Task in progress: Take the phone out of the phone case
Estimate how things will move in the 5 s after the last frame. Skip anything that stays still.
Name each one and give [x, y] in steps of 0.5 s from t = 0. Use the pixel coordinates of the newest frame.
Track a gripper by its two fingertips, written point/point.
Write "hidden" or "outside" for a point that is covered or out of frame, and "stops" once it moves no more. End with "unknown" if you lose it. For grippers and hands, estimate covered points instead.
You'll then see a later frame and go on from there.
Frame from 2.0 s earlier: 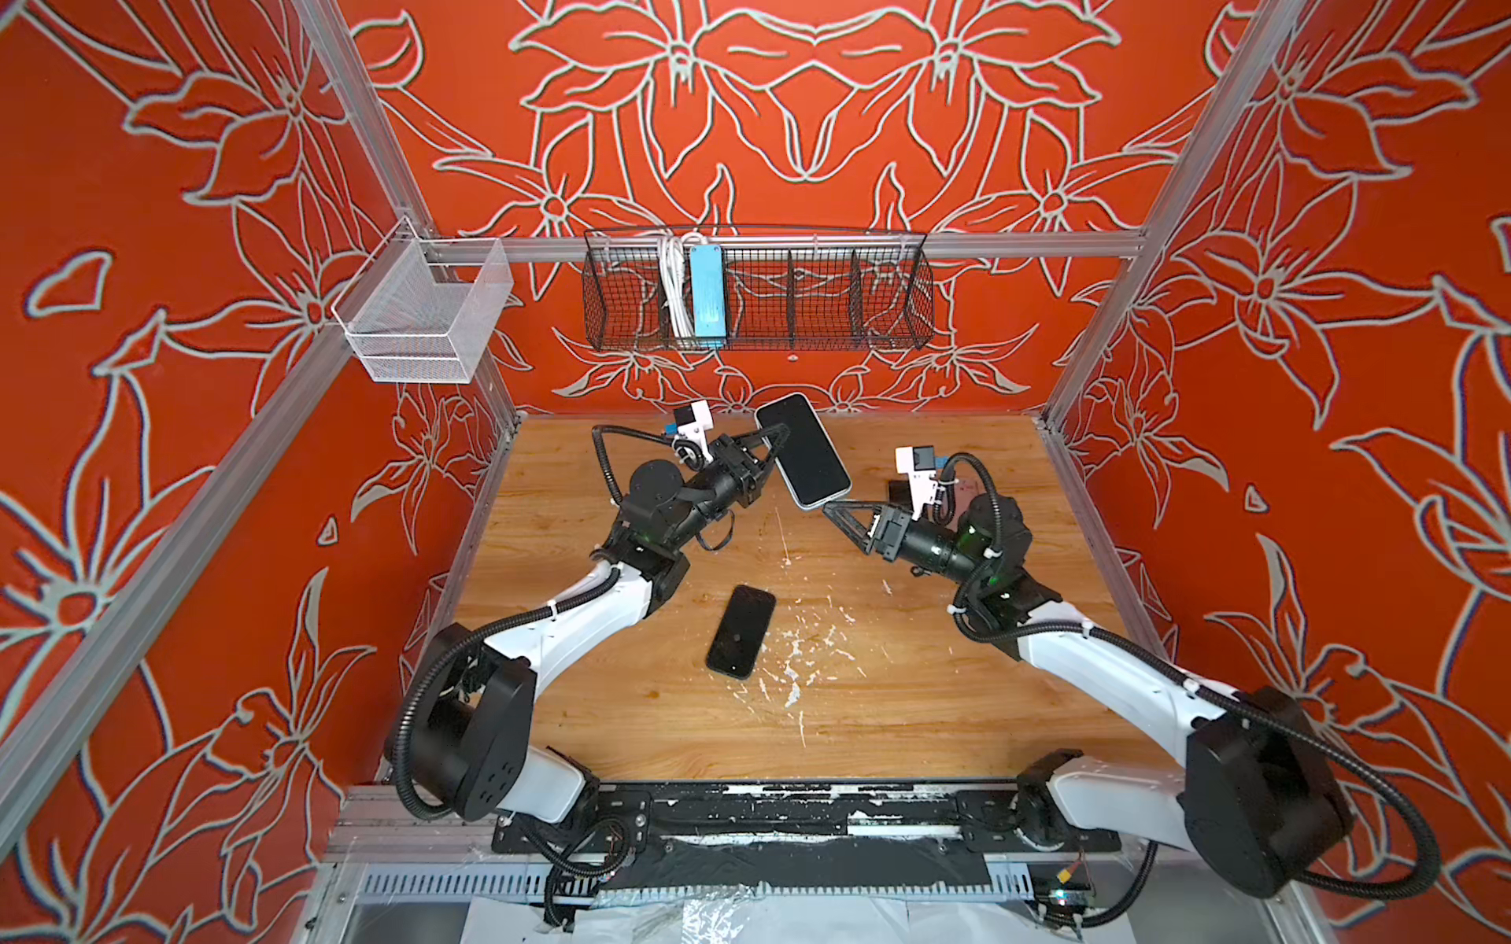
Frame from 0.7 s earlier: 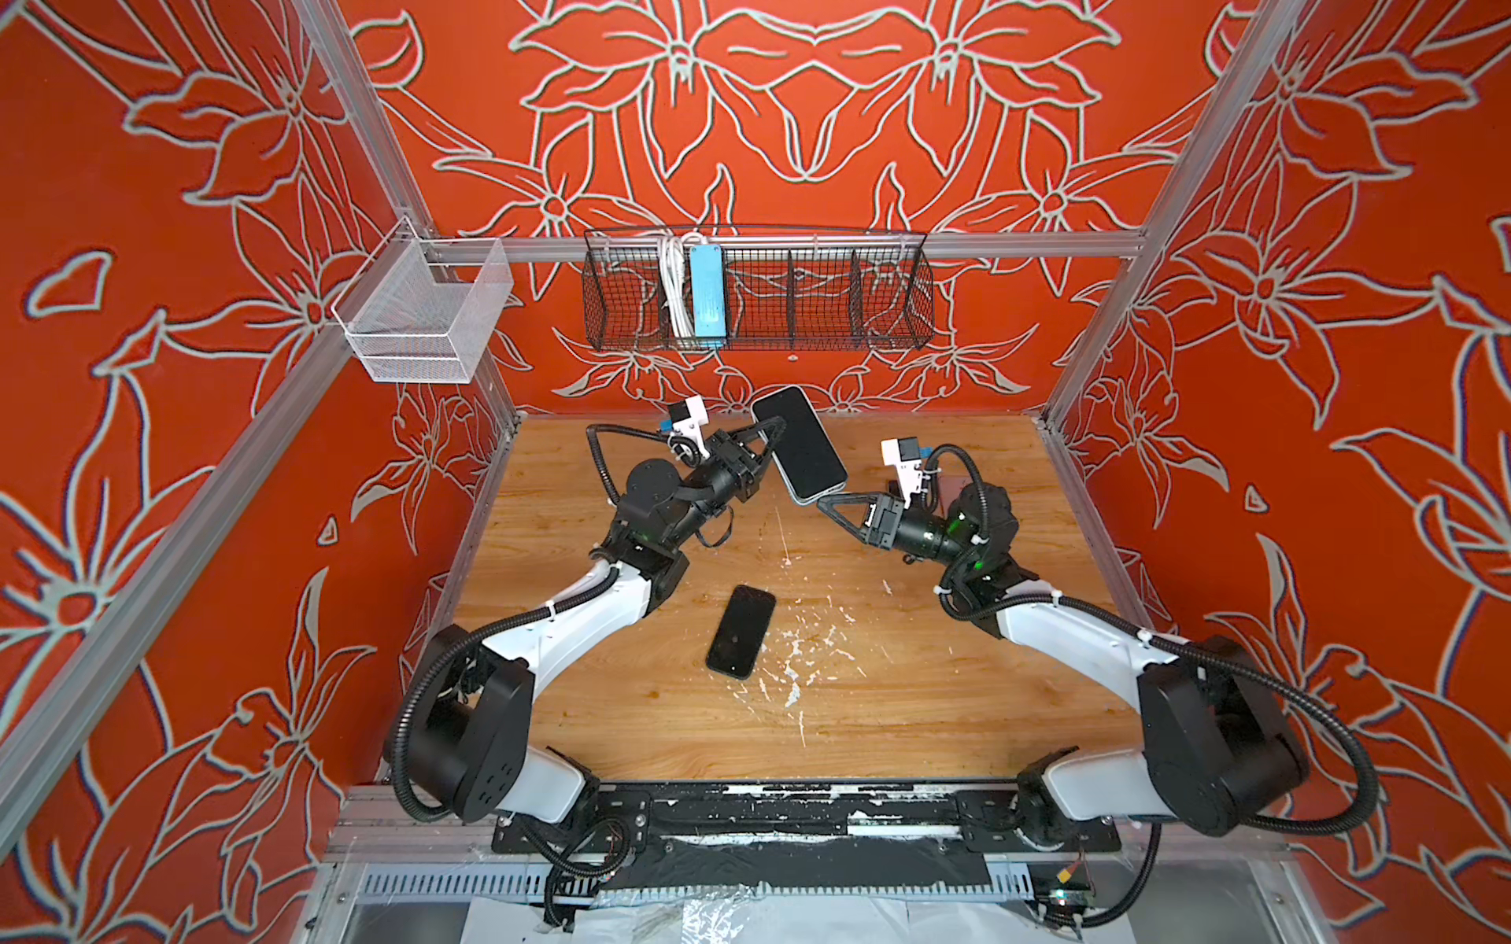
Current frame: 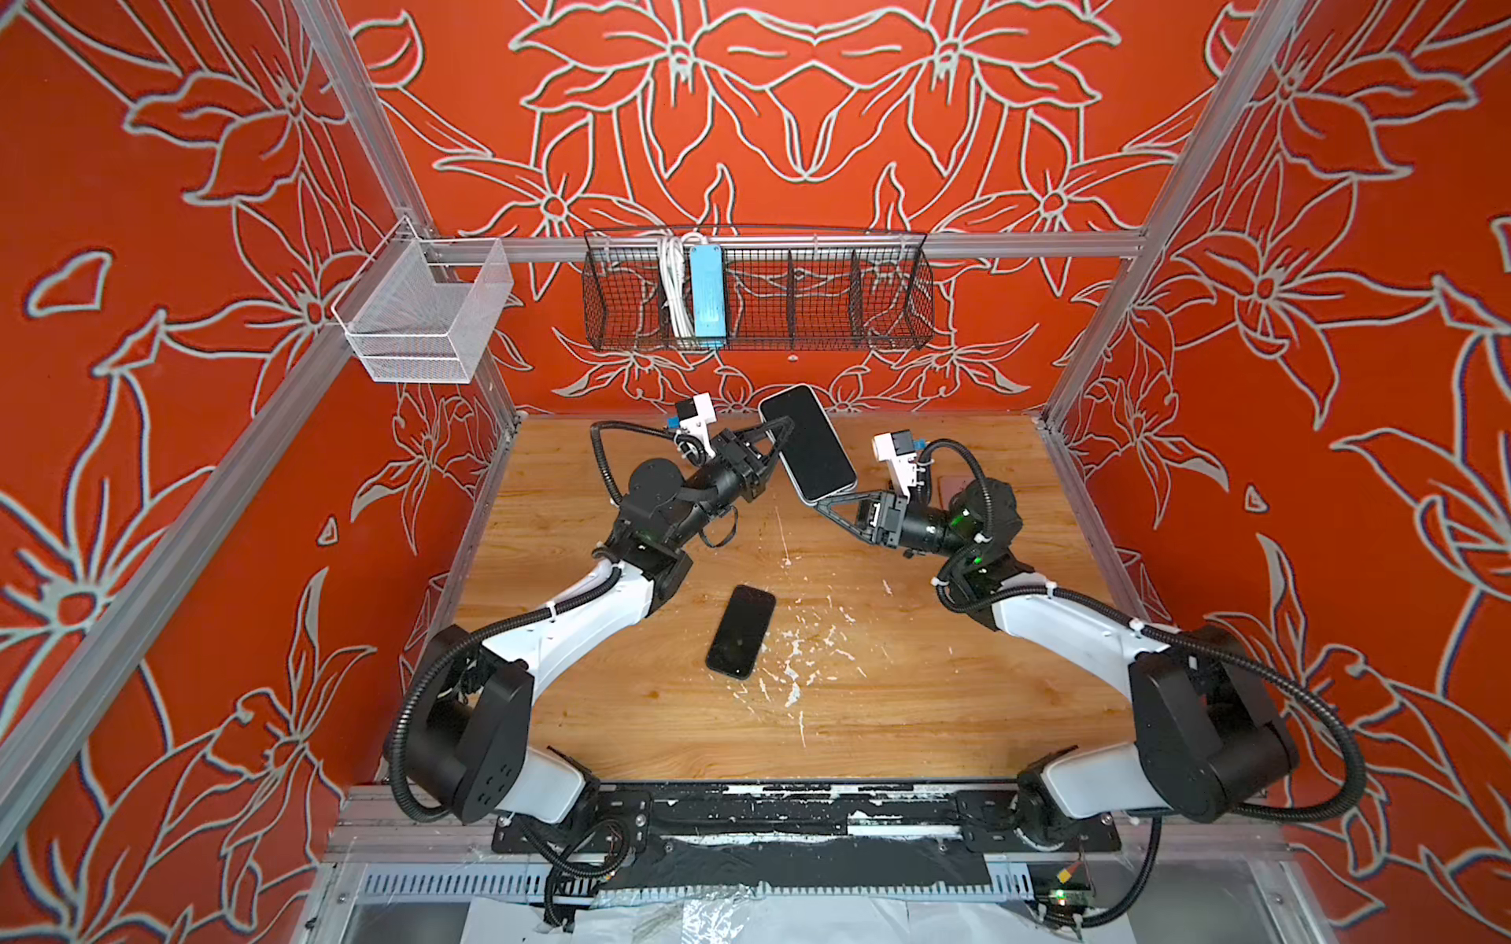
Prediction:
black smartphone: [807, 441] [812, 448] [819, 455] [824, 463] [829, 455] [826, 460] [829, 455] [830, 475] stops
light blue phone case: [807, 444] [812, 451] [819, 458] [824, 465] [829, 458] [826, 463] [831, 458] [830, 477] stops
left gripper: [789, 422]/[781, 441] [796, 427]/[786, 446] [805, 434]/[796, 451] [810, 441]/[800, 458] [810, 441]/[803, 460] [803, 455]/[800, 474] [798, 496]/[784, 536] [828, 484]/[814, 541] [848, 483]/[837, 542] [862, 481]/[852, 540] [859, 481]/[852, 536]
right gripper: [831, 496]/[819, 505] [857, 477]/[845, 500] [864, 479]/[852, 503] [866, 484]/[855, 507] [869, 479]/[857, 503] [864, 481]/[852, 505] [866, 481]/[852, 500] [863, 498]/[851, 518] stops

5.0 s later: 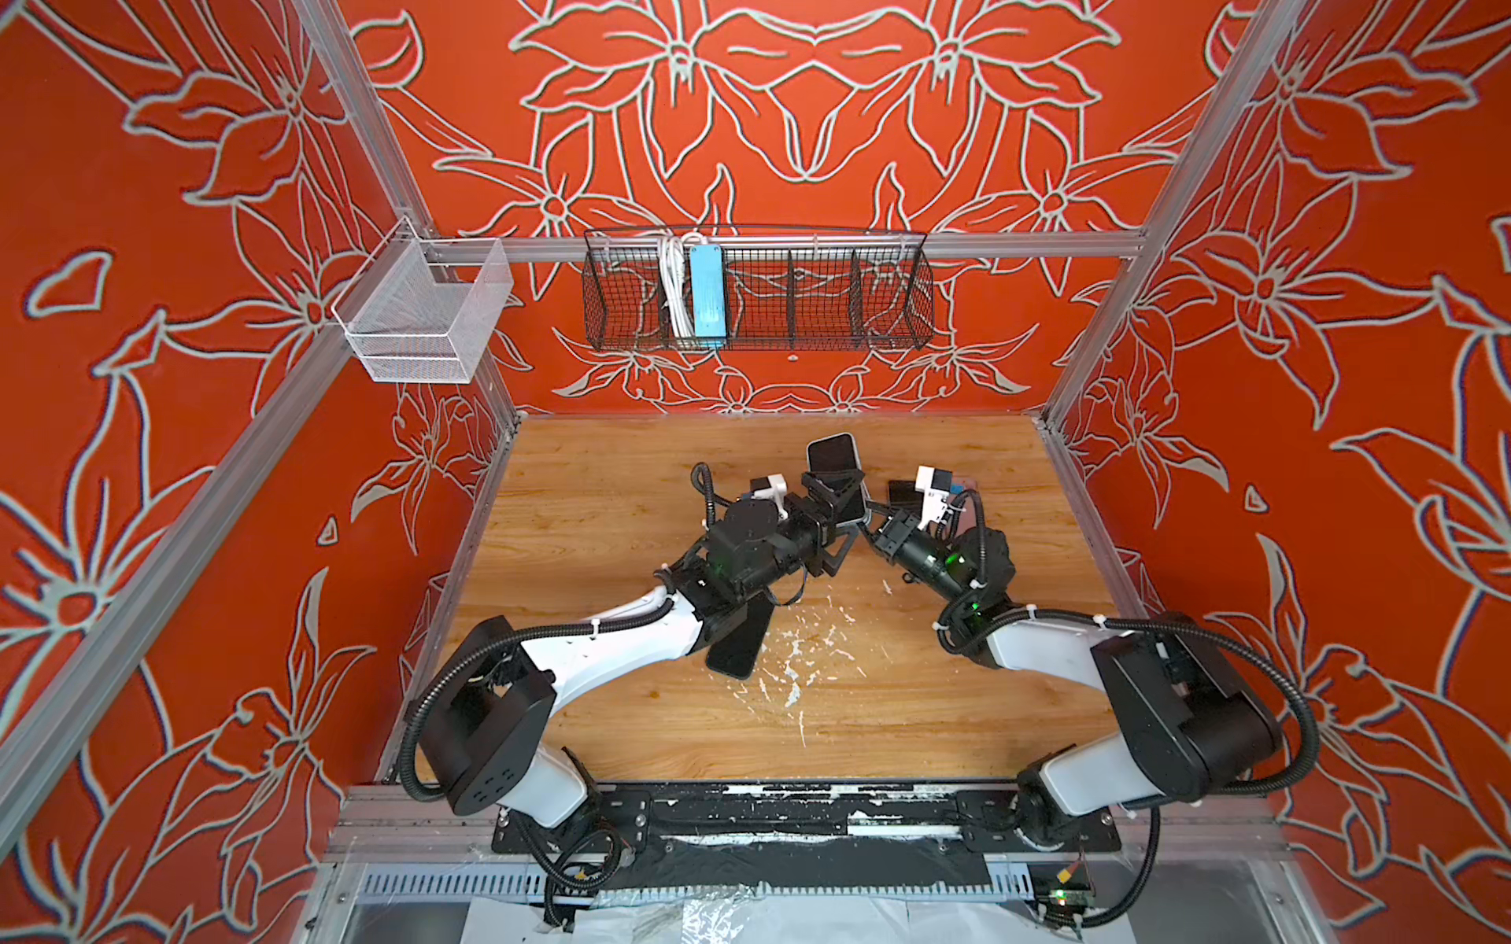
light blue phone case: [836, 481] [843, 481] [848, 485] [852, 489] [856, 490] [859, 491] [856, 491] [914, 499] [973, 507] [1019, 513] [1024, 516]
left gripper: [859, 481]/[852, 536] [857, 479]/[855, 531] [850, 490]/[845, 527] [841, 496]/[838, 519] [846, 499]/[842, 519] [848, 499]/[843, 517] [847, 489]/[840, 505] [837, 494]/[832, 510] stops
right gripper: [869, 503]/[859, 524] [874, 503]/[864, 524] [879, 506]/[868, 524] [881, 510]/[869, 526] [884, 515]/[872, 528] [885, 519]/[874, 530] [889, 517]/[877, 529] [942, 519]/[931, 530] [995, 520]/[985, 532] [1037, 519]/[1028, 531] [1042, 519]/[1031, 533]

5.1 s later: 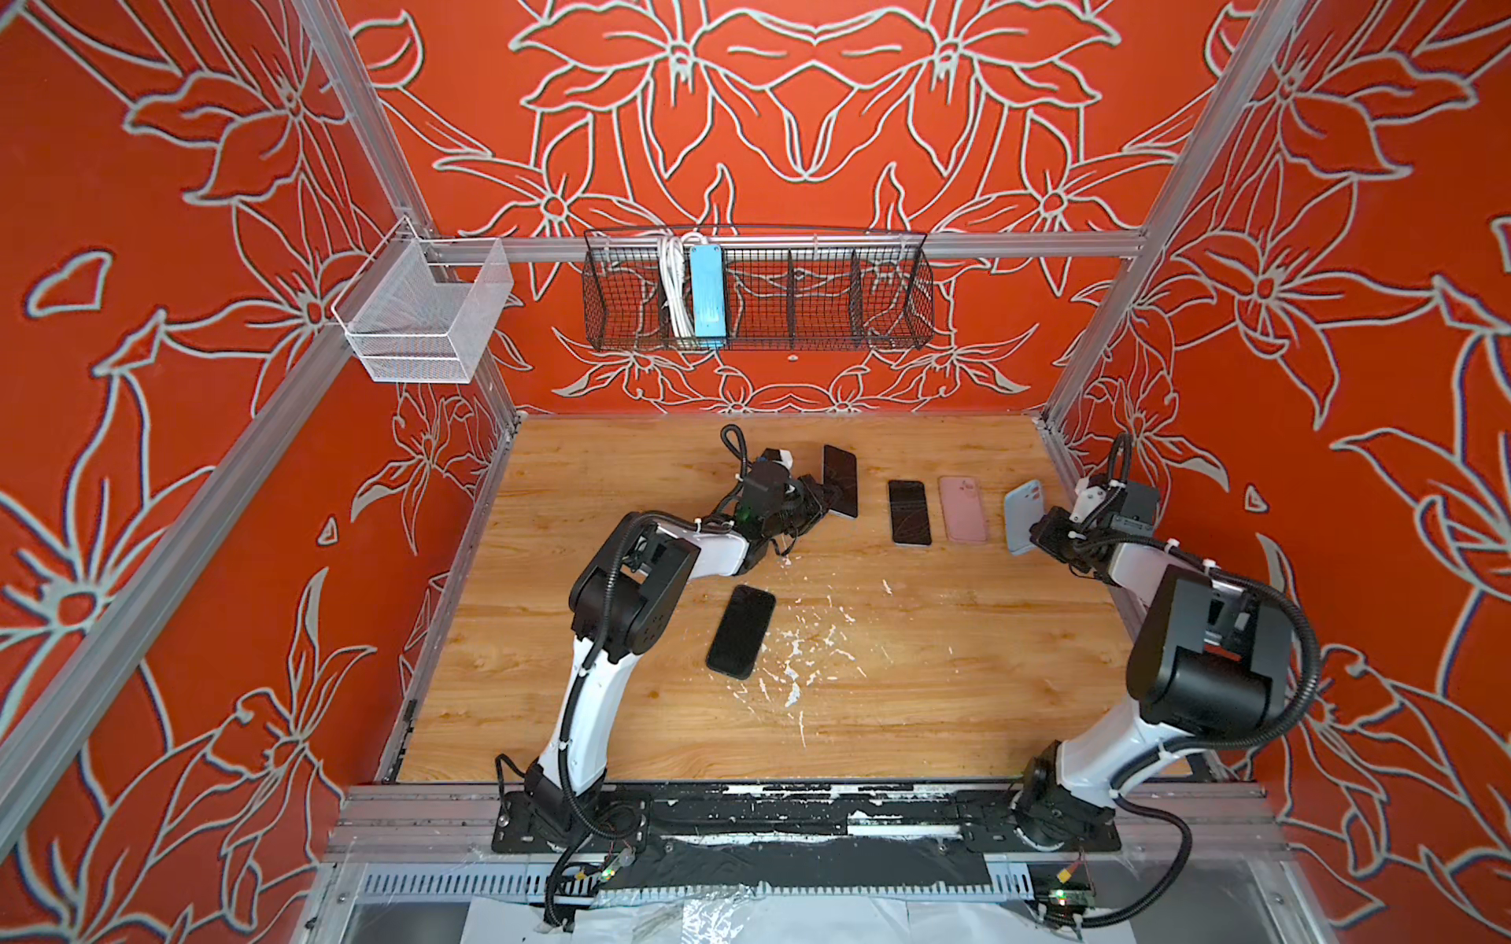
black smartphone: [841, 479] [845, 473] [845, 476] [851, 491] [857, 503] stops
left gripper: [833, 491]/[829, 507] [838, 485]/[833, 500] [838, 488]/[833, 502] [844, 500]/[839, 514] [850, 509]/[845, 523] [854, 511]/[848, 526] [857, 511]/[850, 529] [857, 508]/[851, 530] [834, 504]/[830, 528] [732, 472]/[727, 500] [683, 469]/[675, 497]
right gripper: [1043, 519]/[1032, 533] [1039, 507]/[1027, 521] [1038, 504]/[1025, 520] [1019, 498]/[1006, 517] [1000, 494]/[990, 516] [990, 496]/[983, 518] [976, 498]/[973, 520] [944, 502]/[947, 527] [898, 515]/[900, 543] [803, 529]/[805, 559] [767, 565]/[790, 590]

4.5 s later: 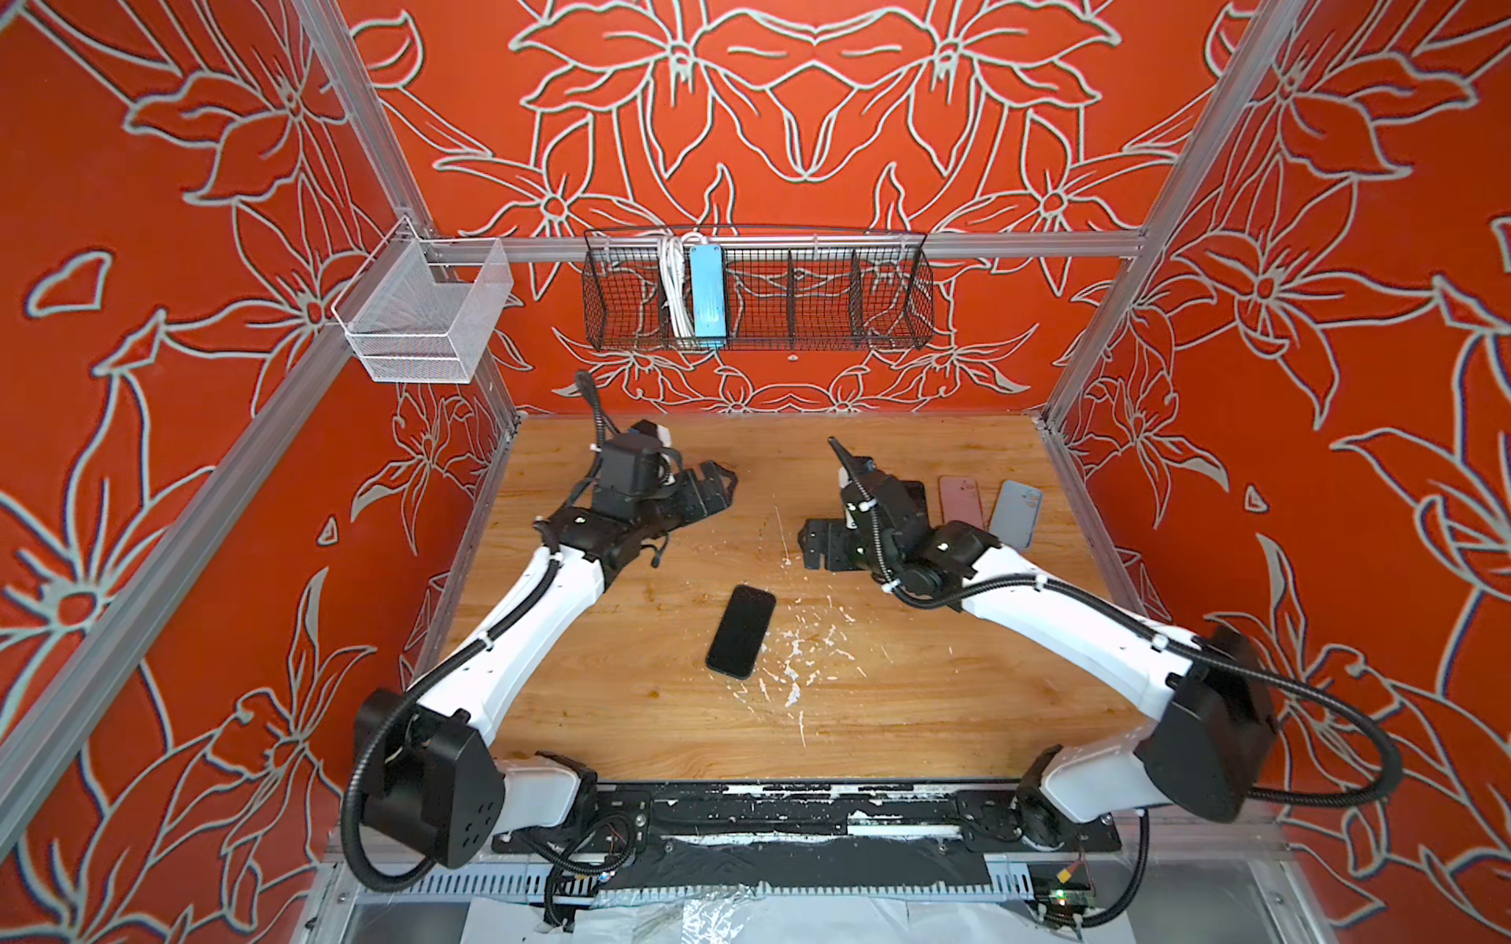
left gripper: [732, 472]/[727, 500] [683, 469]/[675, 497] [634, 467]/[622, 493] [607, 468]/[592, 494] [613, 476]/[596, 503] [619, 483]/[600, 511] [675, 522]/[654, 543] [680, 524]/[659, 548] [640, 512]/[623, 536] stops
right gripper: [803, 529]/[805, 559] [767, 565]/[790, 590] [732, 601]/[774, 621] [711, 624]/[766, 640] [712, 628]/[767, 641] [713, 631]/[769, 642] [725, 609]/[772, 616] [725, 614]/[774, 621] [711, 635]/[770, 640] stops

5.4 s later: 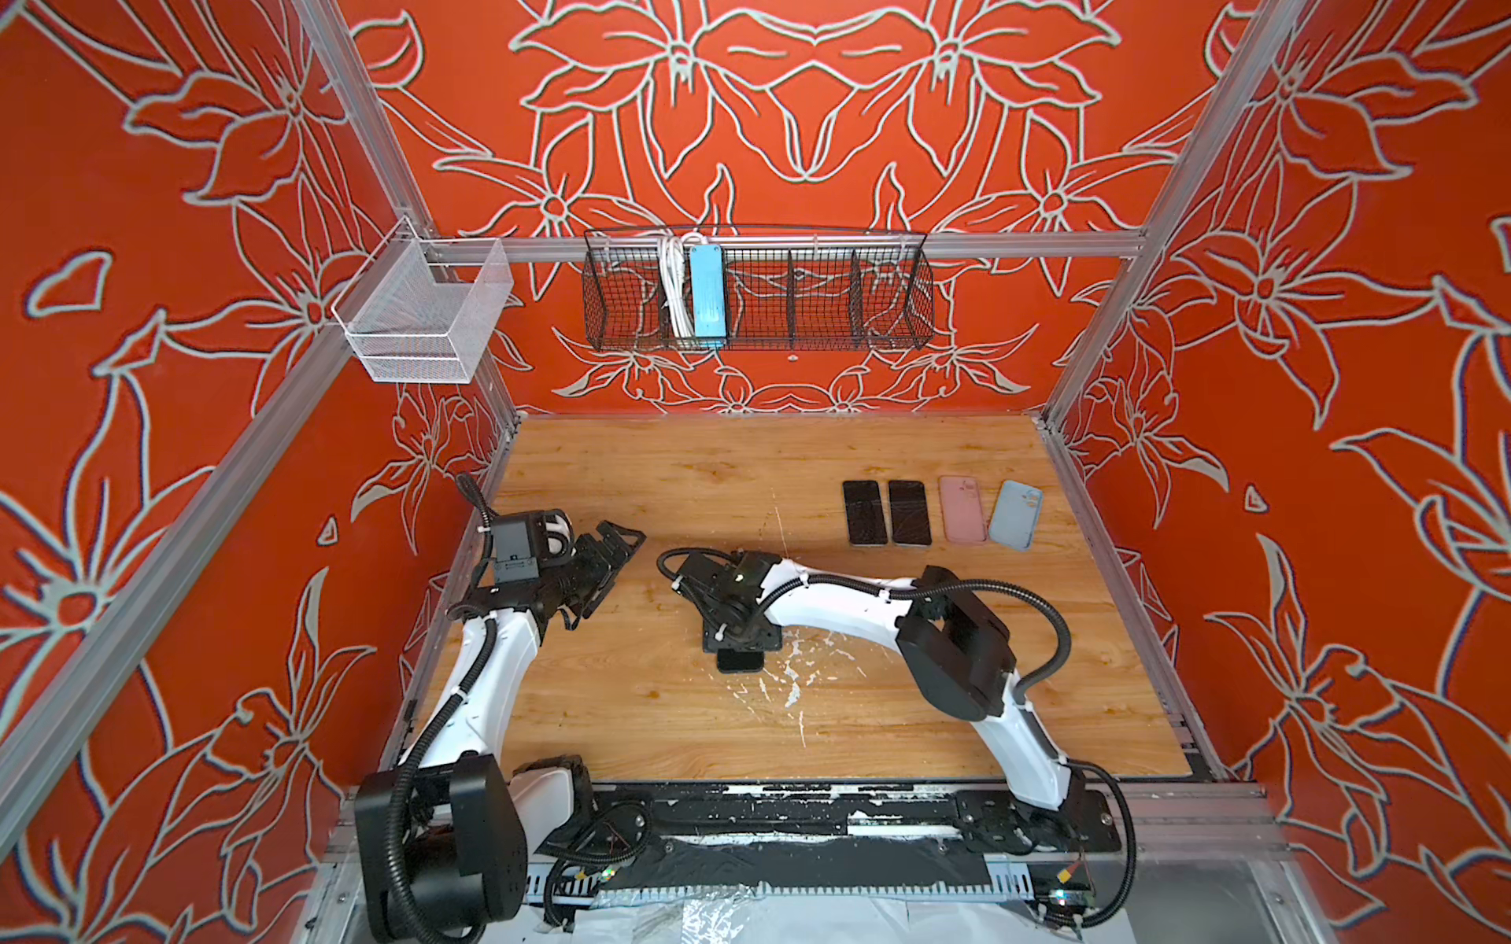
smartphone in black case: [741, 630] [748, 620] [759, 615] [762, 608] [760, 604] [765, 597] [774, 590] [777, 583] [786, 550] [786, 538] [786, 528]
left gripper: [645, 536]/[623, 562] [681, 565]/[655, 601] [701, 567]/[677, 599] [723, 568]/[709, 599] [739, 564]/[727, 595] [744, 566]/[734, 592] [751, 566]/[741, 588] [755, 564]/[744, 583] [767, 529]/[750, 548] [765, 518]/[751, 536] [763, 509]/[751, 526]
right gripper: [711, 635]/[770, 640] [721, 627]/[777, 629] [733, 622]/[789, 624] [736, 617]/[793, 619] [734, 614]/[791, 616] [739, 607]/[796, 609] [748, 599]/[803, 602] [753, 593]/[805, 595] [775, 568]/[779, 590] [787, 558]/[790, 578] [798, 549]/[804, 565]

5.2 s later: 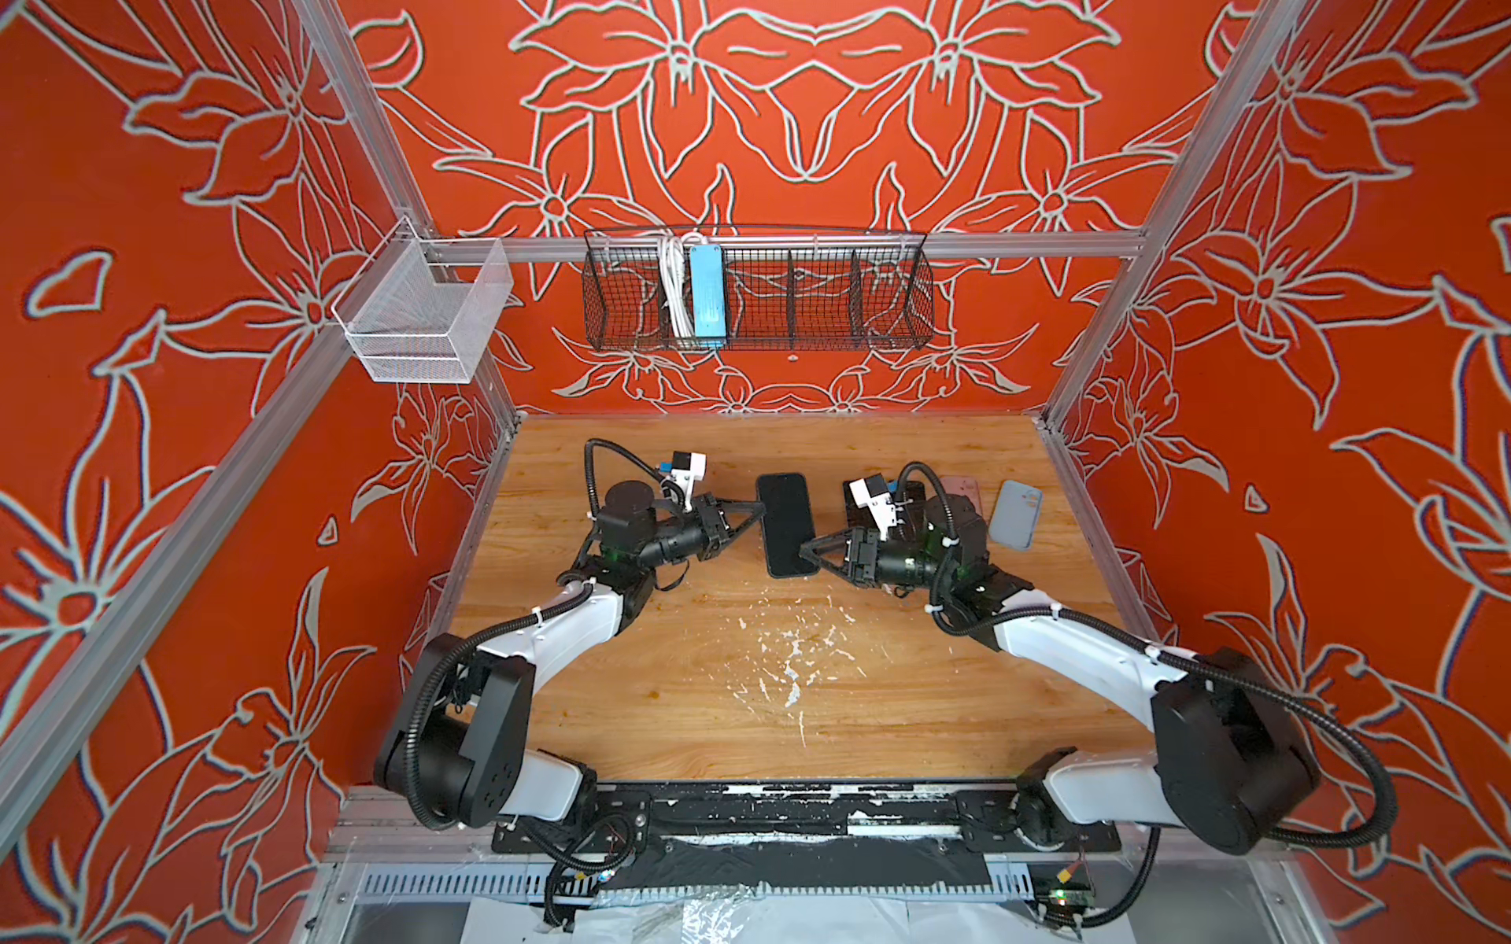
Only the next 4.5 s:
smartphone in black case: [786, 524] [784, 523] [781, 522] [780, 521] [778, 520] [771, 501] [755, 455] stops
left gripper: [763, 505]/[751, 522] [766, 504]/[754, 521] [772, 503]/[760, 519] [772, 500]/[760, 516] [772, 497]/[760, 514] [763, 481]/[751, 499] [739, 444]/[730, 465] [753, 444]/[744, 467] stops
right gripper: [803, 545]/[810, 559] [796, 548]/[806, 560] [793, 548]/[803, 562] [791, 550]/[801, 563] [790, 553]/[799, 565] [799, 551]/[808, 564] [826, 543]/[833, 557] [798, 533]/[807, 550] [779, 514]/[787, 533] [768, 501]/[774, 520]

